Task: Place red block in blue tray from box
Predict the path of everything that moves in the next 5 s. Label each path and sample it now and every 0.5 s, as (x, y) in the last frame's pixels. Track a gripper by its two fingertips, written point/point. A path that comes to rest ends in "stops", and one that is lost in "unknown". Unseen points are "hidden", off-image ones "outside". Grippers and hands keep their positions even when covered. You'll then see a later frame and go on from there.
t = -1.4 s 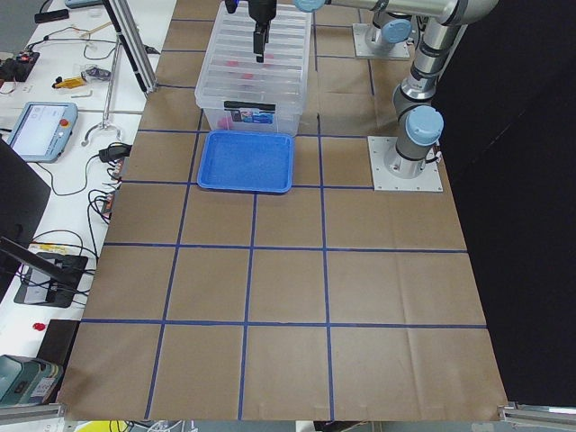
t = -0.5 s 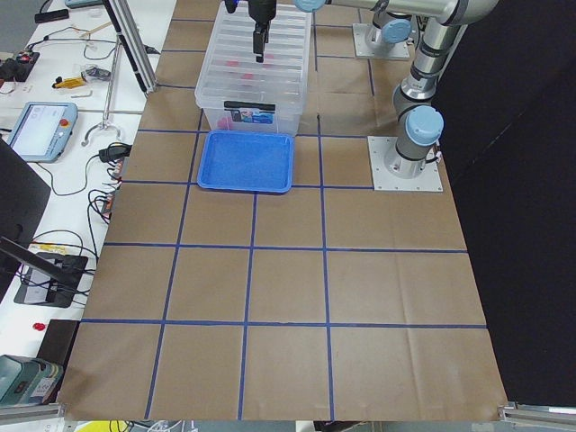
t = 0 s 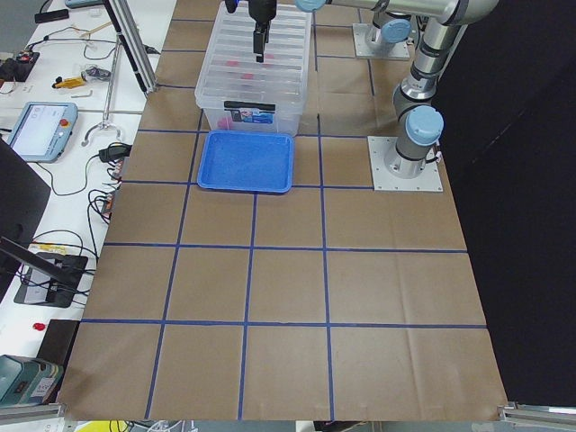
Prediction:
clear plastic box lid: (256, 54) (256, 54) (256, 54) (256, 54) (256, 54) (256, 54) (256, 53) (256, 52) (257, 47) (258, 42) (259, 36)
robot's right gripper: outside outside outside outside (282, 2)/outside (279, 7)/outside (275, 7)/outside (276, 6)/outside (274, 3)/outside outside outside

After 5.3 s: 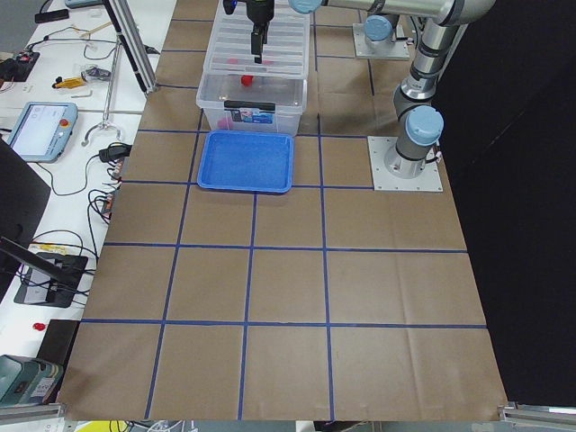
clear plastic box lid: (259, 32) (260, 28) (261, 24) stops
robot's left gripper: (258, 63)/(264, 45) (256, 64)/(265, 47) (249, 68)/(266, 54) (244, 71)/(267, 63) (243, 74)/(267, 68) (242, 76)/(267, 71) (244, 78)/(269, 76) (247, 78)/(271, 77) (247, 82)/(270, 82) (249, 94)/(271, 96) (251, 102)/(273, 103)

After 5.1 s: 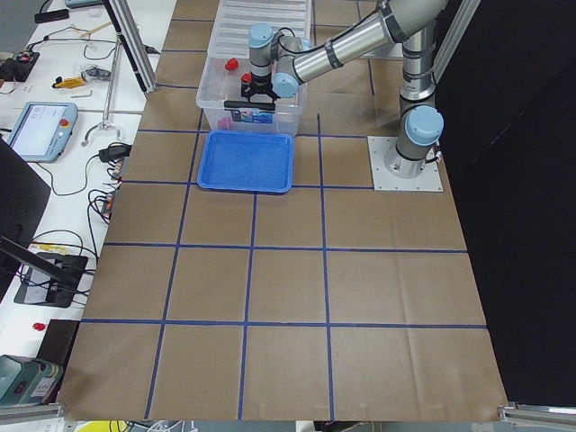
red block: hidden hidden hidden hidden (260, 95) (258, 97) (256, 99) (250, 112) (240, 136) (235, 153) (236, 158)
robot's left gripper: (252, 103)/(273, 104) (252, 107)/(273, 108) (253, 111)/(272, 112) (259, 111)/(267, 112) (258, 100)/(266, 101) (261, 84)/(270, 85) (254, 87)/(264, 89) (246, 113)/(256, 115) (237, 139)/(246, 140) (230, 155)/(239, 156) (230, 160)/(239, 161)

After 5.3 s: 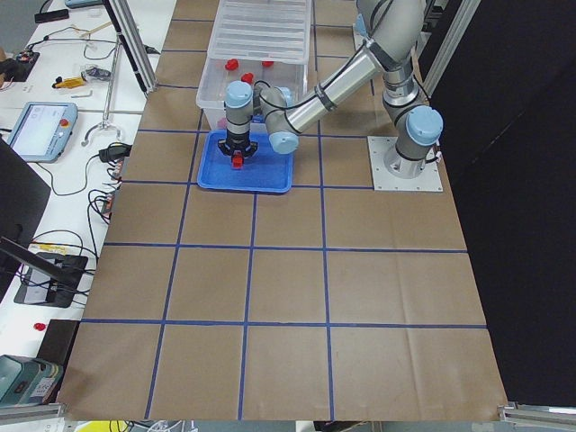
clear plastic box lid: (262, 20) (261, 25) (260, 30) (259, 34) (259, 39) (258, 43) (258, 46) (257, 50) stops
robot's left gripper: (234, 160)/(243, 161) (240, 159)/(252, 159) (237, 154)/(257, 153) (242, 140)/(263, 138) (247, 112)/(269, 108) (251, 84)/(274, 79) (252, 72)/(274, 63) (255, 70)/(271, 56) (260, 68)/(269, 51) stops
robot's right gripper: outside outside outside outside outside outside (280, 0)/outside (279, 3)/outside (277, 2)/outside outside outside

